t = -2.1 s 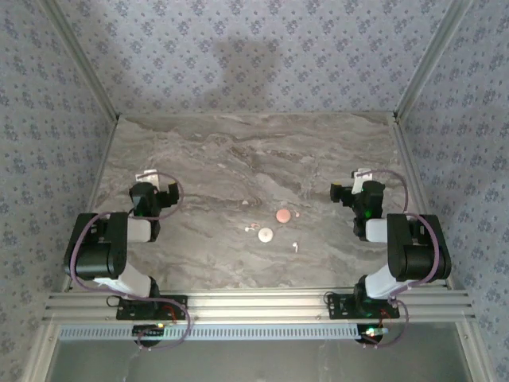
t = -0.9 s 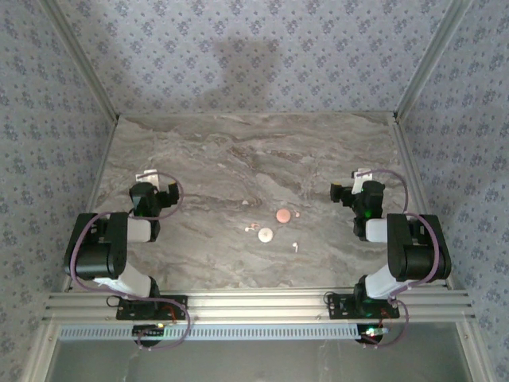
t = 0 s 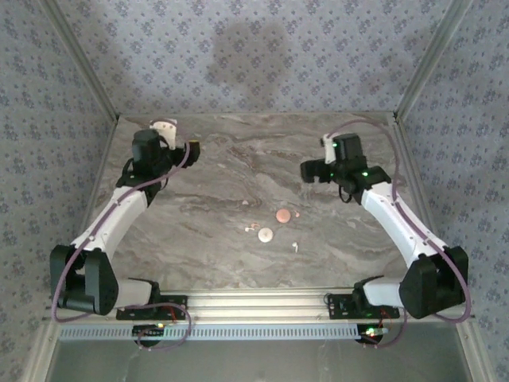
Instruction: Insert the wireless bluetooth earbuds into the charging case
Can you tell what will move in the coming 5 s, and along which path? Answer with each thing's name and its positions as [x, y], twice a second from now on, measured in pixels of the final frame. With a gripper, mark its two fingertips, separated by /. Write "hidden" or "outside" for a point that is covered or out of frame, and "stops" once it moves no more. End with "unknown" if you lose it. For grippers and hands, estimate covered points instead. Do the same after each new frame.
white round charging case: [266, 235] [266, 235] [266, 235] [266, 235] [267, 234] [272, 233] [277, 230] [280, 220] [280, 209] [275, 195] [271, 189]
robot's left gripper: [173, 140]/[195, 143] [192, 181]/[208, 178] [191, 190]/[208, 185] [188, 190]/[205, 185] [188, 191]/[205, 186] [191, 180]/[207, 175] [201, 173]/[215, 170] [214, 172]/[227, 173] [225, 172]/[235, 177] [232, 169]/[241, 176] [236, 166]/[245, 173]
robot's right gripper: [307, 168]/[335, 164] [275, 224]/[295, 214] [256, 236]/[275, 229] [258, 239]/[275, 232] [260, 235]/[272, 231] [266, 232]/[278, 230] [273, 228]/[285, 229] [278, 214]/[289, 217] [279, 204]/[289, 208] [273, 191]/[282, 194] [269, 184]/[278, 188]

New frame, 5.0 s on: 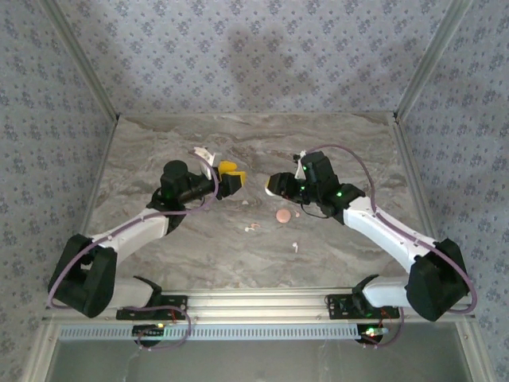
white round charging case: [271, 189] [267, 183] [263, 179] [259, 175] [254, 177] [253, 177] [252, 174] [251, 172] [251, 172] [252, 173] [254, 177]
robot's left gripper: [236, 166]/[245, 173] [238, 168]/[246, 176] [245, 173]/[252, 183] [249, 175]/[256, 186] [250, 175]/[257, 185] [253, 178]/[256, 183] [251, 177]/[253, 181] [249, 174]/[251, 178] [250, 173]/[251, 177] [251, 176]/[251, 180] [255, 180]/[255, 184]
robot's right gripper: [269, 184]/[278, 188] [265, 179]/[273, 182] [261, 174]/[268, 177] [257, 170]/[264, 173] [251, 174]/[258, 177] [250, 175]/[257, 178] [252, 174]/[265, 177] [270, 166]/[284, 164] [274, 176]/[283, 163] [272, 181]/[274, 166] [263, 184]/[263, 170]

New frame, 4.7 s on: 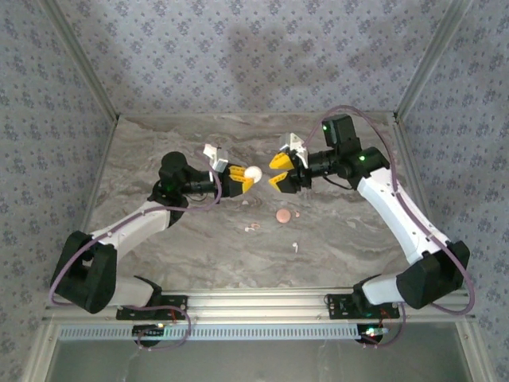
white round charging case: [253, 174] [255, 178] [258, 182] [262, 186] [266, 189] [265, 192] [263, 194] [260, 195] [257, 196] stops
robot's left gripper: [252, 177]/[253, 180] [256, 181]/[256, 185] [257, 184]/[257, 188] [255, 175]/[257, 188] [253, 179]/[255, 192] [251, 181]/[253, 196] [249, 186]/[251, 201] [248, 193]/[248, 208] [250, 195]/[249, 210] [251, 200]/[251, 206] [251, 200]/[251, 205]
robot's right gripper: [270, 182]/[271, 168] [262, 185]/[261, 173] [260, 183]/[260, 178] [263, 186]/[263, 182] [270, 189]/[271, 186] [271, 193]/[271, 190] [269, 196]/[269, 193] [263, 198]/[262, 195] [258, 201]/[257, 197] [255, 202]/[254, 198] [255, 203]/[254, 192]

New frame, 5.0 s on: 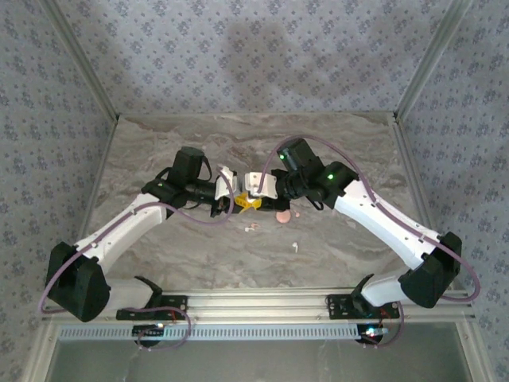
robot's right gripper: [255, 203]/[254, 192] [258, 196]/[259, 185] [261, 189]/[263, 178] [274, 177]/[282, 167] [298, 223]/[311, 223] [297, 240]/[309, 241] [291, 243]/[302, 244] [292, 244]/[300, 245] [293, 245]/[300, 245] [293, 238]/[299, 238] [282, 199]/[286, 198]

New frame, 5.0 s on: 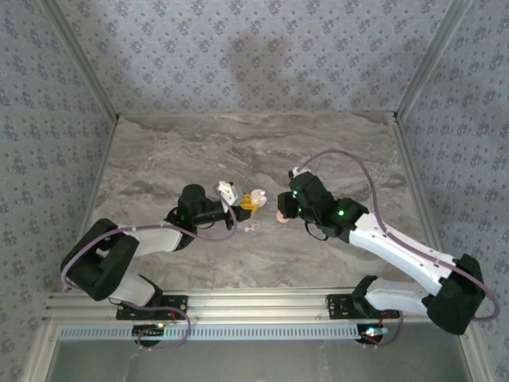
robot's right gripper: [282, 199]/[287, 199] [276, 189]/[280, 189] [268, 187]/[273, 187] [264, 189]/[269, 189] [262, 191]/[266, 191] [260, 192]/[265, 191] [257, 193]/[263, 192] [255, 194]/[263, 193] [254, 191]/[267, 189] [261, 190]/[278, 188] [259, 192]/[274, 192]

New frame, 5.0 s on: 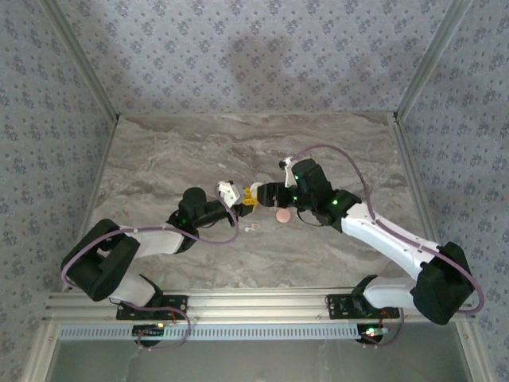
white round charging case: [258, 192] [258, 192] [258, 192] [258, 193] [256, 193] [253, 191] [243, 189] [211, 183] [190, 181] stops
white earbud: hidden hidden hidden hidden hidden hidden [248, 189] [216, 182] [194, 180] stops
robot's left gripper: [256, 195]/[258, 198] [256, 195]/[258, 198] [257, 196]/[258, 199] [257, 196]/[258, 200] [257, 197]/[258, 200] [257, 197]/[259, 200] [245, 194]/[247, 197] [210, 190]/[213, 191] [189, 187]/[193, 187] stops
robot's right gripper: [258, 192]/[274, 192] [258, 192]/[273, 191] [259, 189]/[275, 190] [260, 189]/[275, 190] [261, 189]/[277, 191] [271, 183]/[286, 186] [272, 194]/[286, 194] [257, 218]/[264, 206] [247, 227]/[247, 216] [247, 233]/[246, 222] [248, 231]/[247, 225]

